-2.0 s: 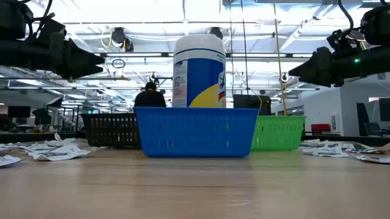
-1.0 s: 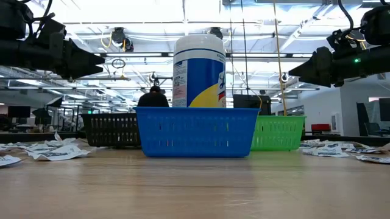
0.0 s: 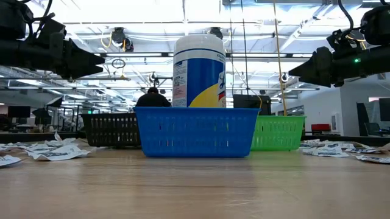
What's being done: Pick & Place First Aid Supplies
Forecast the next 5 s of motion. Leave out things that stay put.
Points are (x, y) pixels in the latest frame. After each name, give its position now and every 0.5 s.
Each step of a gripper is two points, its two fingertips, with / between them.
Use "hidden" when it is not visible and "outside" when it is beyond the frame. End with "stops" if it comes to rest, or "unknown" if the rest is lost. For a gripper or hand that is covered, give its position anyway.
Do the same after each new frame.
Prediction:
robot's left gripper: (104, 69)/(105, 60) (104, 69)/(105, 60) (104, 68)/(105, 60) (100, 56)/(101, 45) (107, 45)/(109, 34) (107, 53)/(111, 43) (87, 63)/(101, 48) (84, 60)/(104, 44) (85, 66)/(111, 55) (81, 72)/(107, 64) (76, 85)/(104, 83)

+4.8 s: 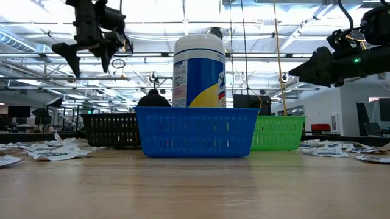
robot's left gripper: (76, 77)/(103, 73) (79, 100)/(108, 101) (77, 123)/(107, 124) (82, 135)/(103, 138) (90, 141)/(106, 142) (95, 145)/(99, 146) (94, 136)/(95, 136) (89, 125)/(89, 125) (125, 104)/(125, 104) (160, 100)/(160, 100) (180, 111)/(180, 111)

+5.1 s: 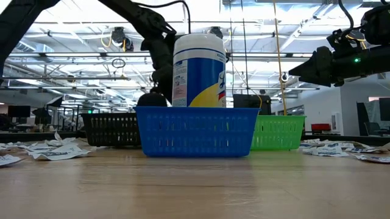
robot's left gripper: (182, 113)/(182, 113) (182, 115)/(181, 114) (160, 115)/(157, 114) (144, 118)/(141, 117) (140, 136)/(136, 136) (139, 142)/(136, 142) (136, 140)/(136, 140) (130, 111)/(129, 111) (151, 102)/(151, 102) (173, 98)/(173, 98) (175, 122)/(175, 122)

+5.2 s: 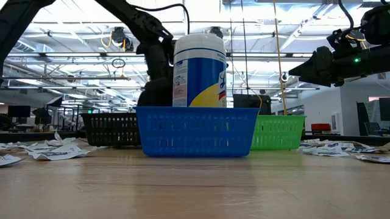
robot's left gripper: (174, 123)/(174, 123) (175, 121)/(172, 120) (177, 109)/(175, 108) (161, 111)/(163, 112) (157, 110)/(160, 112) (156, 118)/(158, 119) (157, 119)/(160, 119) (158, 136)/(160, 137) (158, 139)/(158, 139) (159, 127)/(159, 127) (165, 110)/(165, 110)

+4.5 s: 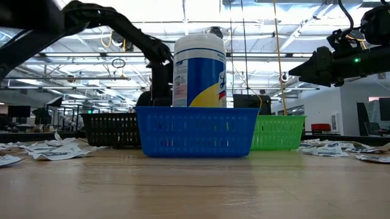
robot's left gripper: (159, 127)/(159, 127) (165, 110)/(165, 110) (176, 105)/(176, 105) (174, 118)/(174, 118) (174, 121)/(174, 120) (171, 119)/(172, 117) (162, 114)/(169, 112) (152, 115)/(160, 114) (141, 117)/(150, 116) (124, 121)/(132, 121) (121, 132)/(130, 132)

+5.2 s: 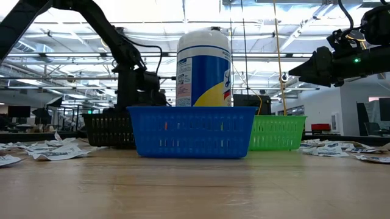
robot's left gripper: (120, 137)/(129, 138) (124, 140)/(126, 141) (124, 138)/(124, 138) (126, 110)/(126, 110) (131, 105)/(131, 105) (163, 94)/(163, 94) (173, 105)/(173, 105) (177, 112)/(177, 111) (181, 113)/(180, 109) (163, 113)/(170, 112) (155, 113)/(166, 113)

